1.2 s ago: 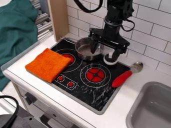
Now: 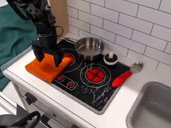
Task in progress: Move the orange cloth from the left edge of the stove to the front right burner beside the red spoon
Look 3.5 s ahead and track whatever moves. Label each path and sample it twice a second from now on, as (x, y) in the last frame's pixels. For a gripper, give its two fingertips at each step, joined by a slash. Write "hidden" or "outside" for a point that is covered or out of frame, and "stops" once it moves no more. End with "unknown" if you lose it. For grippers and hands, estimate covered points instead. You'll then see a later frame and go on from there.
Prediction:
orange cloth: (48, 65) (51, 64) (54, 62) (68, 72) (83, 82) (85, 83) stops
black robot gripper: (40, 61)/(57, 67) (45, 61)/(61, 67) (49, 61)/(65, 67) (64, 70)/(81, 76) (84, 78)/(103, 86) (94, 75)/(115, 83) (100, 69)/(122, 76) (104, 64)/(128, 71)

